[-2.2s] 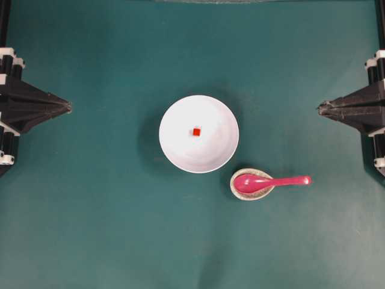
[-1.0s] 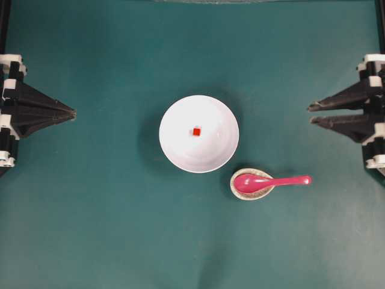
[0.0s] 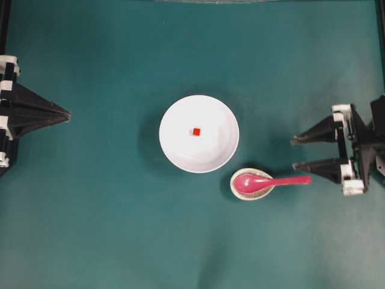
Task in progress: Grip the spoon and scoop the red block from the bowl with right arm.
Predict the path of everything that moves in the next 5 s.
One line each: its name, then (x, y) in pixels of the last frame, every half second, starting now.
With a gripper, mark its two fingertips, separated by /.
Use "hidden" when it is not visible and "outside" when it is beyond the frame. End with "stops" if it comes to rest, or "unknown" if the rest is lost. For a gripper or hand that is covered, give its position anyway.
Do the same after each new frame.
robot's right gripper: (298, 171)/(295, 134) (294, 191)/(292, 155) (290, 197)/(287, 161) (292, 198)/(289, 163) (292, 197)/(289, 163) (292, 196)/(289, 163) (291, 194)/(288, 165) (291, 192)/(289, 167) (291, 190)/(289, 169) (291, 190)/(289, 169) (291, 194)/(289, 173)

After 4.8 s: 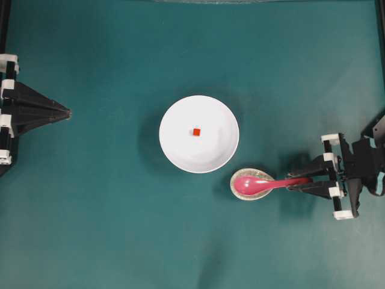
pink spoon: (270, 184) (261, 174) (253, 165) (248, 145) (248, 116) (235, 118) (228, 123) (241, 128) (231, 119) (229, 122) (226, 125)
robot's right gripper: (292, 192)/(290, 171) (284, 191)/(282, 169) (279, 173)/(277, 151) (276, 153)/(276, 131) (274, 124)/(275, 101) (254, 124)/(255, 101) (248, 128)/(249, 105) (260, 132)/(260, 109) (248, 124)/(249, 102) (243, 125)/(244, 103) (242, 128)/(242, 106)

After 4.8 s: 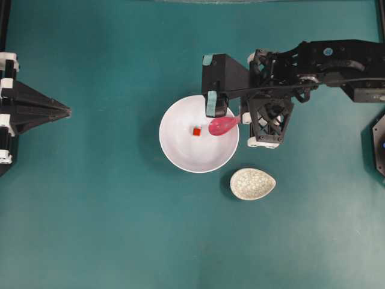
pink spoon: (228, 123) (222, 128) (219, 129) (215, 130) (208, 132) (202, 132) (197, 131) (191, 131) (190, 130) (192, 129) (195, 127)
small red block: (197, 132) (197, 132) (196, 132) (193, 132) (186, 134) (181, 135) (177, 134) (172, 134) (171, 133) stops
robot's right gripper: (242, 127)/(243, 105) (236, 131)/(237, 110) (232, 133)/(232, 111) (229, 133)/(229, 112) (222, 135)/(223, 113) (213, 138)/(214, 116) (209, 137)/(210, 116) (203, 135)/(205, 114) (203, 135)/(205, 113) (207, 134)/(209, 112) (208, 133)/(210, 111)

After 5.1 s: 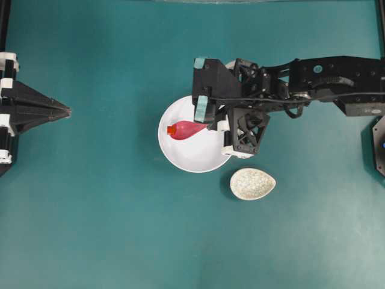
pink spoon: (196, 127) (198, 131) (203, 129) (209, 127) (213, 126) (214, 132) (213, 133) (215, 130) (219, 127) (219, 120) (217, 111)
small red block: (171, 129) (174, 134) (176, 130) (183, 126) (189, 125) (190, 131) (189, 132) (190, 130) (193, 126) (192, 119) (190, 110)
robot's right gripper: (209, 133)/(210, 111) (213, 138)/(214, 116) (217, 136)/(220, 115) (224, 135)/(227, 114) (230, 135)/(233, 115) (229, 142)/(232, 122) (229, 142)/(232, 122) (231, 140)/(234, 119) (238, 137)/(240, 116) (240, 126)/(242, 104) (239, 121)/(241, 98)

